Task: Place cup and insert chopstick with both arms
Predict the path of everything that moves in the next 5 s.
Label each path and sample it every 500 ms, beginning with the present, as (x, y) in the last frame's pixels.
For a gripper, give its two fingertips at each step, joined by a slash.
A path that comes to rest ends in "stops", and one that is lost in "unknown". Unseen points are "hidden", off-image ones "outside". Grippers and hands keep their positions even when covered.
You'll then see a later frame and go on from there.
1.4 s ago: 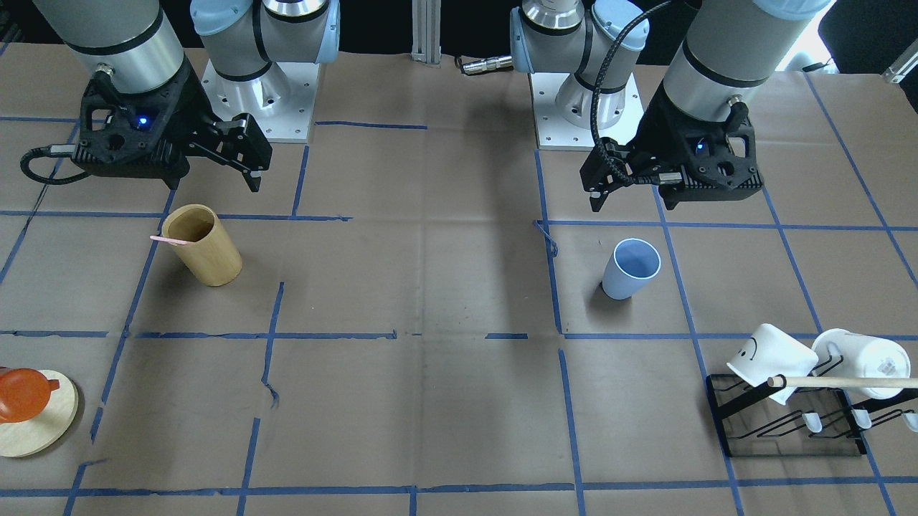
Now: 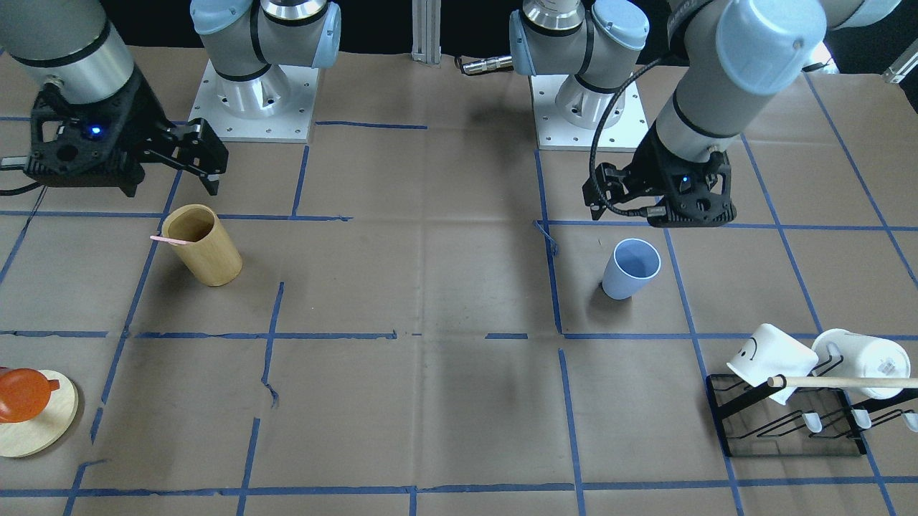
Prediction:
light blue cup: (630, 268) (630, 268) (628, 268) (622, 267) (602, 272) (542, 291) (483, 310) (433, 324) (421, 320) stops
pink chopstick: (178, 241) (178, 241) (178, 241) (178, 241) (175, 239) (163, 230) (151, 222) (148, 213) (174, 205) (196, 206) (214, 216)
robot's left gripper: (654, 223)/(596, 224) (638, 250)/(588, 249) (627, 250)/(584, 250) (611, 256)/(597, 256) (599, 267)/(596, 267) (542, 305)/(539, 305) (442, 322)/(439, 322) (410, 314)/(407, 314) (407, 309)/(402, 309) (430, 305)/(385, 304) (503, 276)/(440, 282)
robot's right gripper: (206, 196)/(131, 196) (172, 225)/(100, 227) (190, 245)/(125, 245) (200, 252)/(139, 251) (183, 257)/(157, 257) (169, 259)/(165, 258) (144, 257)/(140, 257) (107, 218)/(102, 218) (139, 217)/(133, 217) (164, 227)/(159, 227) (185, 240)/(179, 240)

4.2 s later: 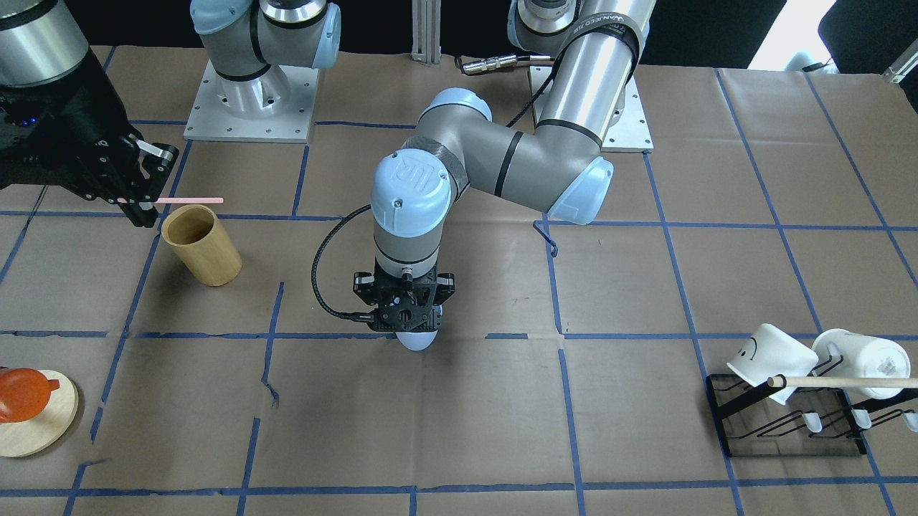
pink chopstick: (186, 201) (205, 211) (223, 220) hidden hidden hidden hidden hidden (413, 333) stops
robot's left gripper: (414, 309)/(397, 309) (455, 294)/(395, 296) (550, 264)/(486, 273) (619, 237)/(552, 243) (652, 211)/(584, 217) stops
robot's right gripper: (153, 225)/(147, 225) (175, 229)/(170, 229) (207, 259)/(201, 258) (315, 318)/(309, 317) (399, 352)/(394, 351) (408, 359)/(403, 358) (406, 351)/(401, 351) (414, 331)/(361, 326) (288, 223)/(206, 219) (240, 192)/(163, 187) (246, 193)/(171, 186)

